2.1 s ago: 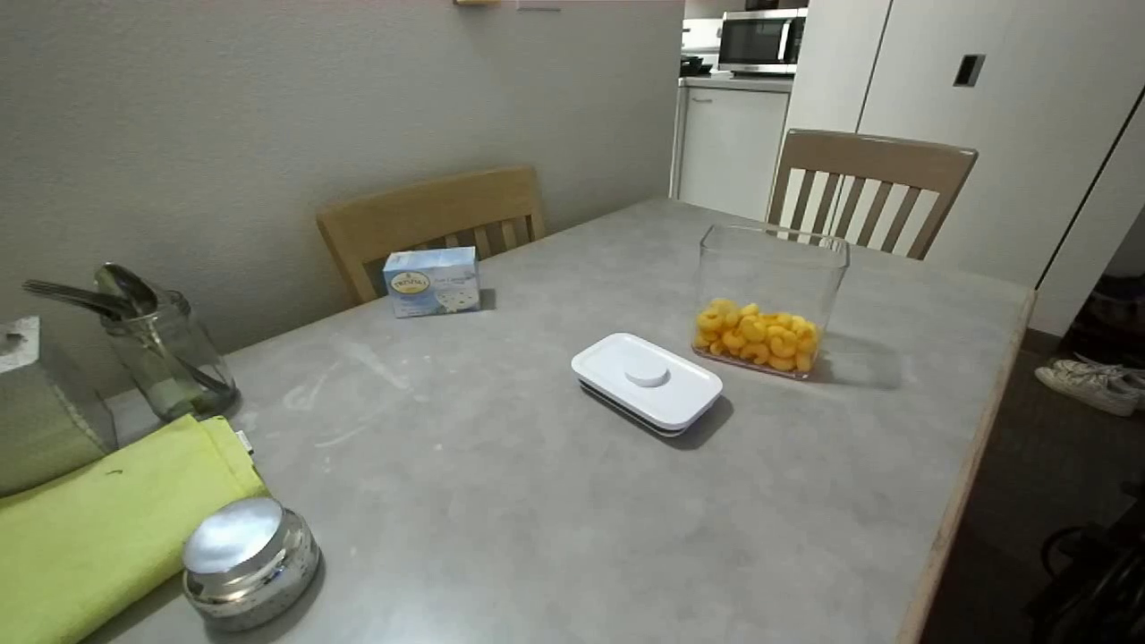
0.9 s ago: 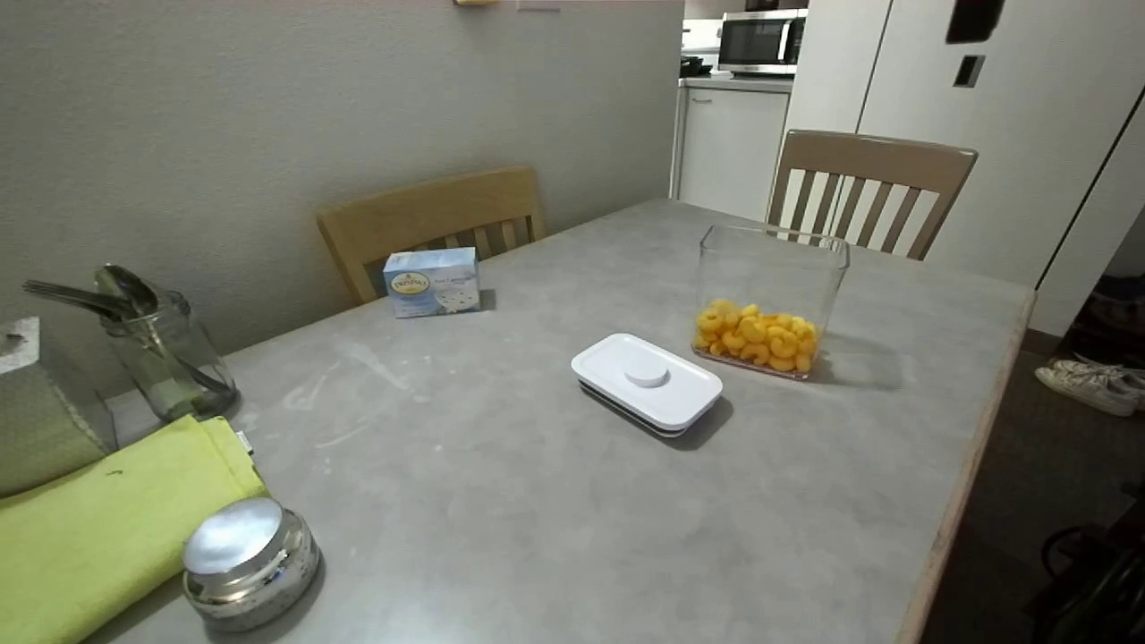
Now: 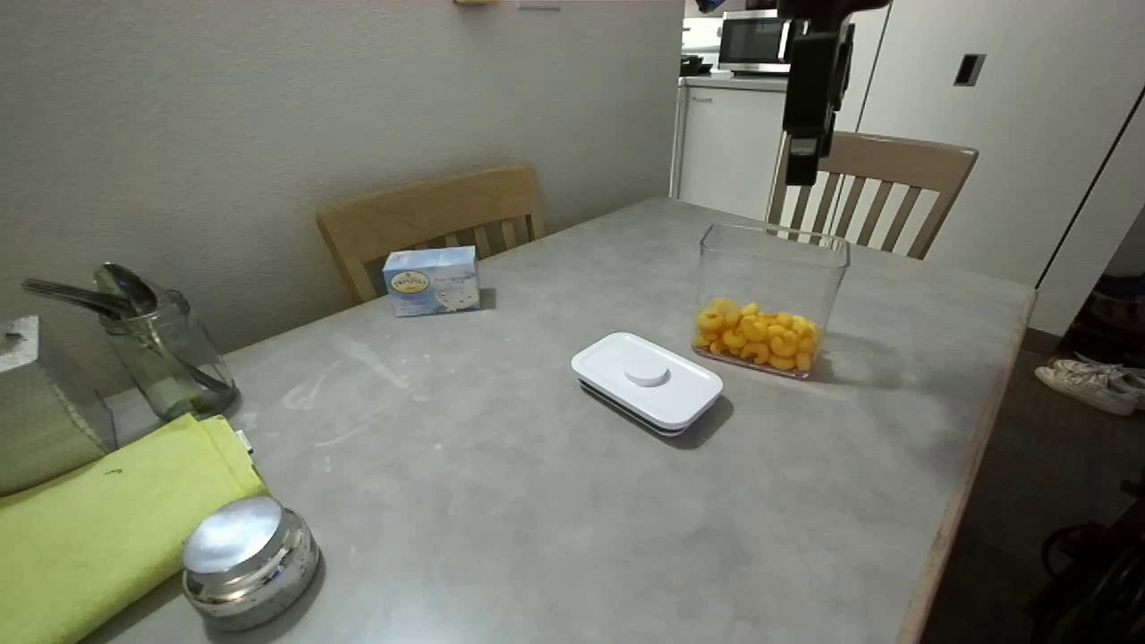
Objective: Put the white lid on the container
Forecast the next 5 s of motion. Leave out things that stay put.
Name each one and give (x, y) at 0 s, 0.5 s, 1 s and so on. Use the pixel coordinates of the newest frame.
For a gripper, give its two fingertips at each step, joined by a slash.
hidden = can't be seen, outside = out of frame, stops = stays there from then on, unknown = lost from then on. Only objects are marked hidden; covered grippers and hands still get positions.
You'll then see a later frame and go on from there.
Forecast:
white lid: (648, 383) (648, 383) (648, 383) (648, 383) (648, 383) (646, 383) (644, 383) (642, 384) (637, 373) (630, 353) (623, 326)
gripper: (811, 156)/(799, 183) (759, 195)/(729, 227) (691, 267)/(639, 303) (674, 296)/(622, 331) (677, 306)/(625, 341) (669, 347)/(621, 382) (648, 343)/(603, 378) (637, 353)/(608, 376) (631, 355)/(609, 372) (631, 348)/(609, 365) (614, 293)/(594, 312)

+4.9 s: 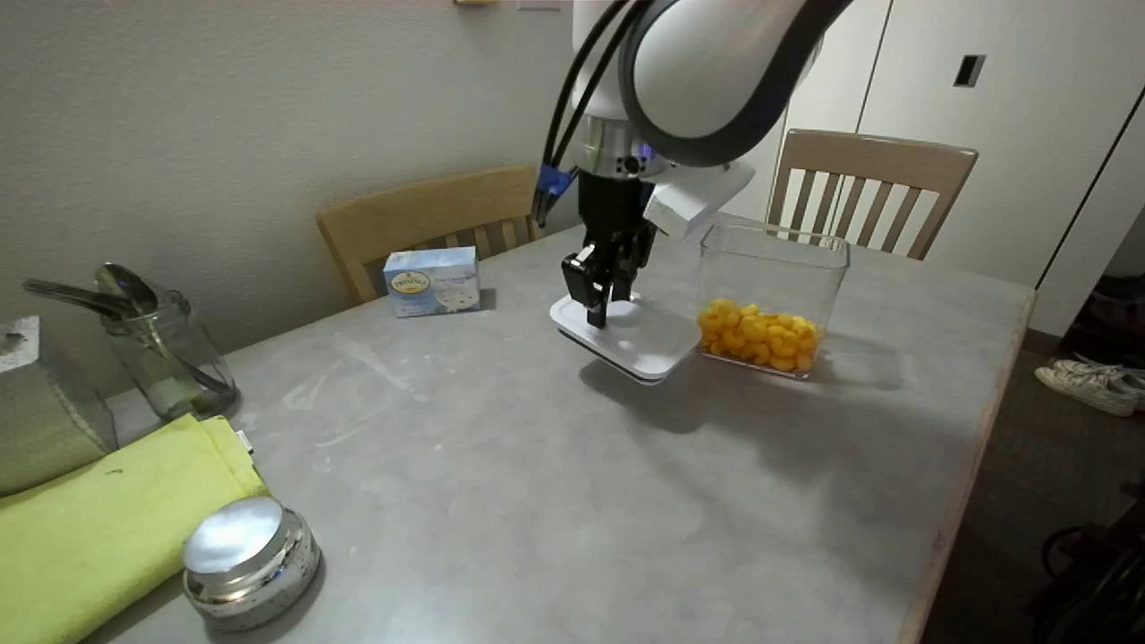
white lid: (624, 334) (615, 274) (608, 217) (620, 180) (658, 151) (714, 139) (758, 157) (802, 195) (805, 211) (783, 220) (766, 230)
gripper: (616, 302)/(596, 321) (604, 238)/(588, 257) (594, 190)/(581, 207) (602, 146)/(592, 161) (636, 134)/(626, 148) (701, 111)/(694, 124) (736, 137)/(732, 147) (782, 182)/(786, 191) (782, 194)/(790, 204) (751, 199)/(754, 210) (745, 212)/(743, 224)

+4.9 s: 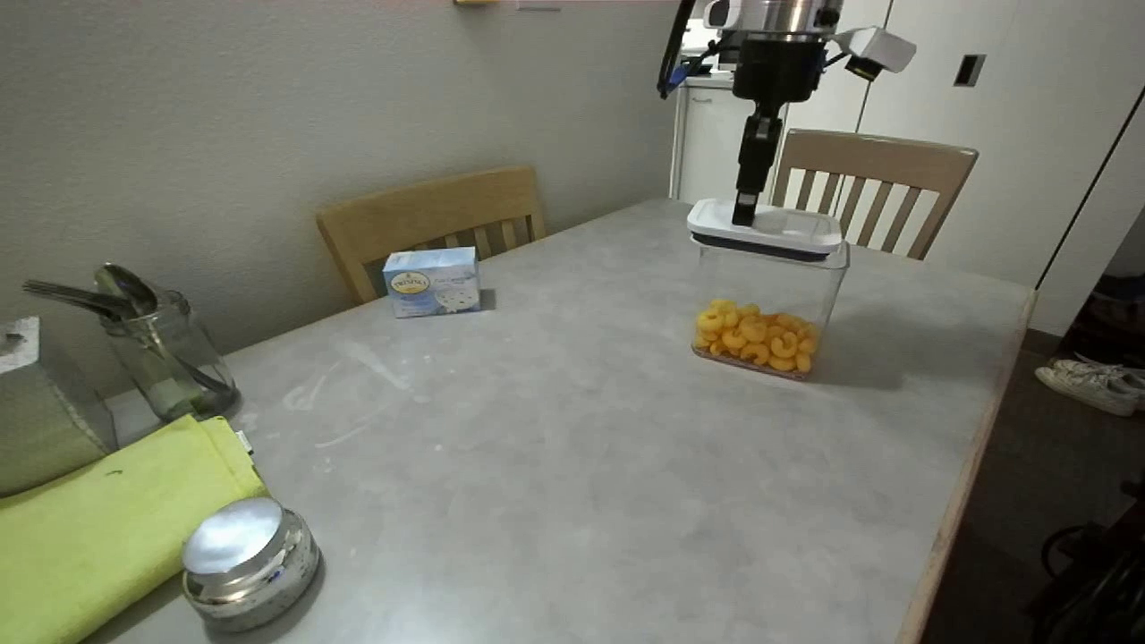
gripper: (743, 210)/(742, 222) (754, 211)/(750, 223) (762, 211)/(758, 225) (774, 204)/(770, 229) (790, 175)/(790, 202) (801, 187)/(802, 200) (803, 201)/(803, 201) (787, 200)/(787, 201) (769, 198)/(769, 198) (744, 222)/(744, 222) (742, 225)/(742, 225)

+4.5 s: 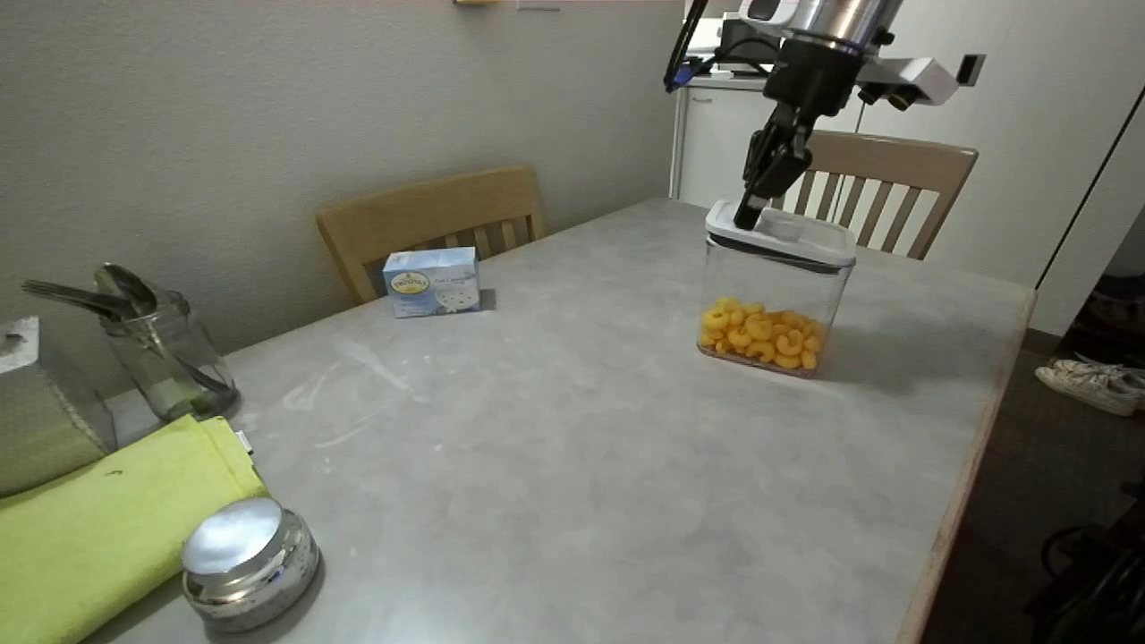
white lid: (780, 236) (781, 235) (784, 234) (798, 233) (798, 233) (798, 233) (800, 233) (809, 233) (821, 232) stops
clear container with yellow snacks: (773, 301) (774, 300) (776, 298) (787, 295) (787, 295) (787, 295) (789, 295) (797, 296) (808, 296) stops
gripper: (744, 224)/(744, 224) (742, 225)/(742, 225) (756, 221)/(756, 221) (768, 217)/(768, 218) (768, 212)/(768, 212) (767, 209)/(768, 209) (768, 204)/(769, 205) (777, 211)/(777, 211) (796, 209)/(796, 210) (792, 179)/(792, 180) (801, 160)/(801, 160)

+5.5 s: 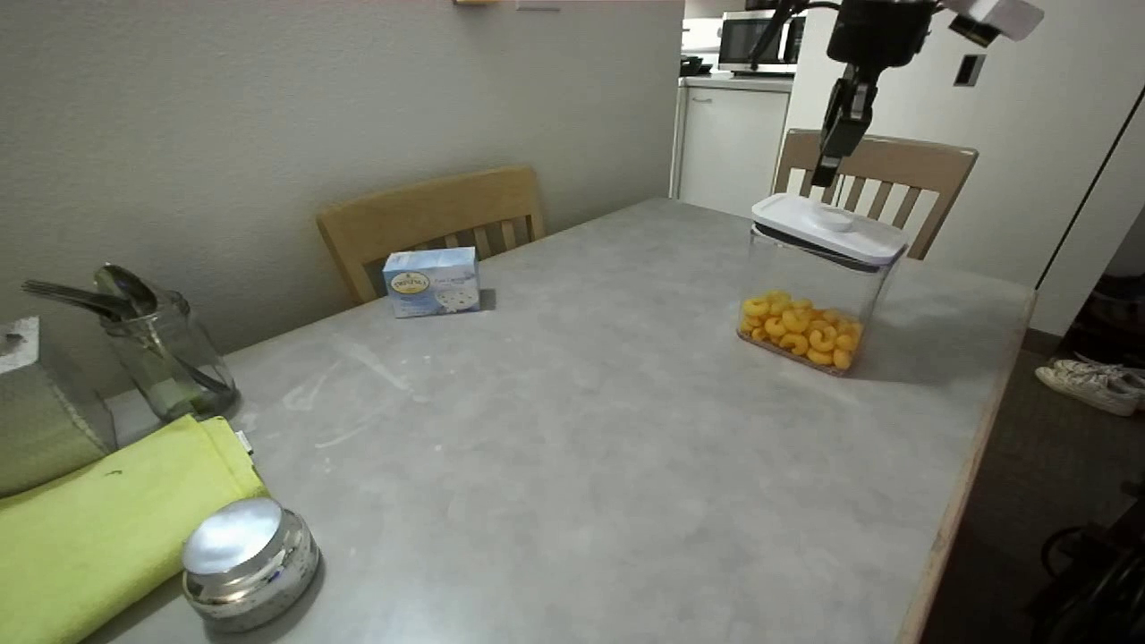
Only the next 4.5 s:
gripper: (819, 183)/(819, 183) (829, 198)/(830, 198) (839, 216)/(839, 217) (830, 214)/(830, 215) (813, 214)/(813, 215) (817, 218)/(817, 218) (821, 214)/(821, 215) (821, 213)/(821, 214) (817, 207)/(817, 207) (809, 188)/(809, 191)

